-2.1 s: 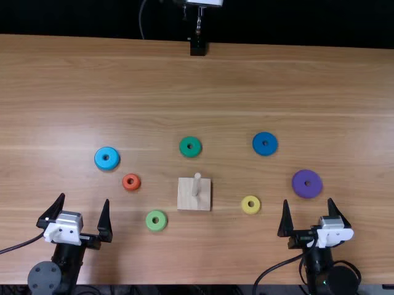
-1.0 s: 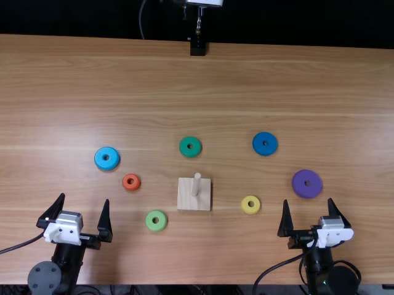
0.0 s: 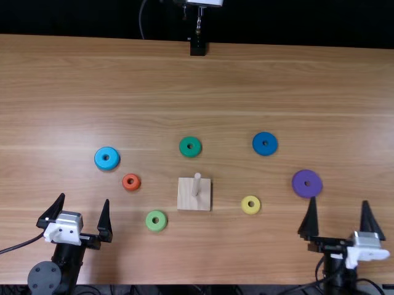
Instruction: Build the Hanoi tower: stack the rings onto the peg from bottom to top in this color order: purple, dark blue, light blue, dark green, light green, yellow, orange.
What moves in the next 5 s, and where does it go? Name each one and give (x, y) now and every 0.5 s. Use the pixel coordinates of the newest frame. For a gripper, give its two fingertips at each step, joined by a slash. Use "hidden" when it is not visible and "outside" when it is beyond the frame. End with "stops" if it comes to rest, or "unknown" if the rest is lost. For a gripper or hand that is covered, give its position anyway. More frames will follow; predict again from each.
robot's right gripper: (316, 196)/(366, 199) (328, 147)/(377, 153) (314, 159)/(355, 164) (302, 167)/(338, 178) (299, 170)/(334, 181) (295, 174)/(329, 185) (294, 175)/(328, 186) (291, 181)/(325, 192) (293, 179)/(326, 189) (291, 178)/(319, 188) (287, 176)/(315, 184)

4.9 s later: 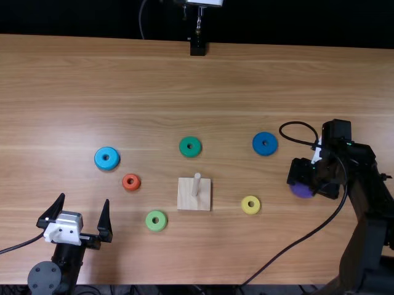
purple ring: (303, 183) (282, 176) (261, 178) (242, 165) (219, 165) (210, 165) (205, 166) (200, 167) (196, 168) (196, 170) (198, 173)
robot's right gripper: (288, 178)/(316, 186) (267, 175)/(297, 174) (244, 183)/(274, 172) (227, 177)/(257, 158) (206, 179)/(234, 155) (198, 180)/(225, 155) (190, 183)/(216, 158) (184, 180)/(210, 154) (183, 182)/(208, 157) (184, 185)/(209, 160) (186, 188)/(210, 163)

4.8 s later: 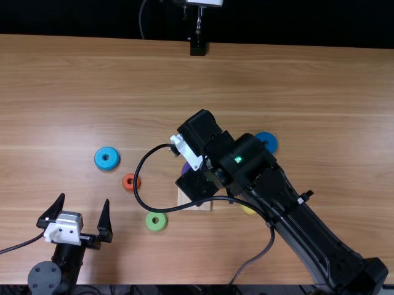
purple ring: (198, 173) (198, 173) (194, 193) stops
robot's right gripper: (186, 188)/(210, 163) (185, 188)/(210, 163) (184, 189)/(211, 161) (174, 171)/(205, 143) (225, 132)/(263, 123) (240, 132)/(276, 128) (241, 141)/(274, 138) (248, 140)/(282, 139) (250, 141)/(283, 140) (250, 140)/(283, 139) (254, 140)/(279, 139)

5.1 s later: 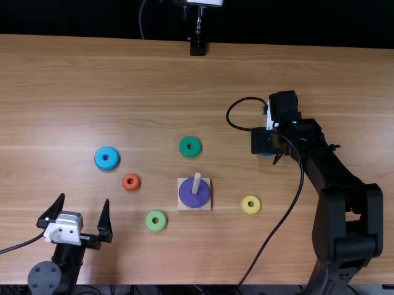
dark blue ring: (267, 144) (267, 156) (254, 155) hidden (209, 162) (203, 166) (198, 170) (198, 170) (199, 171) stops
robot's right gripper: (254, 141)/(279, 140) (254, 155)/(279, 151) (238, 156)/(264, 148) (214, 162)/(240, 148) (197, 168)/(223, 151) (190, 174)/(215, 156) (184, 179)/(209, 160) (183, 179)/(208, 160) (183, 179)/(208, 160) (184, 181)/(209, 163) (181, 184)/(206, 165)

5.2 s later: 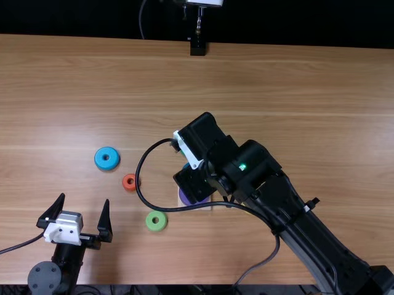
dark blue ring: (195, 173) (195, 174) (196, 174) (196, 175) (193, 172) (190, 169) (191, 169) (193, 169) (197, 175) (195, 181) (194, 191)
robot's right gripper: (181, 184)/(205, 165) (181, 186)/(206, 167) (181, 186)/(206, 167) (181, 185)/(206, 166) (176, 179)/(201, 160) (177, 179)/(201, 160) (177, 179)/(202, 160) (179, 178)/(204, 159) (182, 183)/(206, 164) (186, 178)/(216, 156) (181, 169)/(215, 146)

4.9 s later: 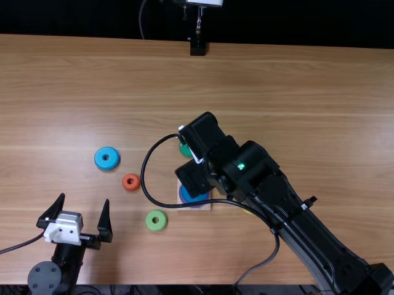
robot's left gripper: (66, 194)/(108, 200) (66, 194)/(108, 200) (66, 194)/(108, 200) (66, 194)/(108, 200) (66, 194)/(108, 200) (66, 194)/(108, 200) (66, 194)/(108, 200) (66, 194)/(108, 200) (66, 194)/(108, 200) (51, 180)/(98, 186) (61, 145)/(105, 149)
robot's right gripper: (186, 175)/(218, 152) (189, 122)/(227, 106) (262, 101)/(307, 96) (312, 160)/(358, 166) (304, 191)/(346, 197) (293, 200)/(333, 205) stops

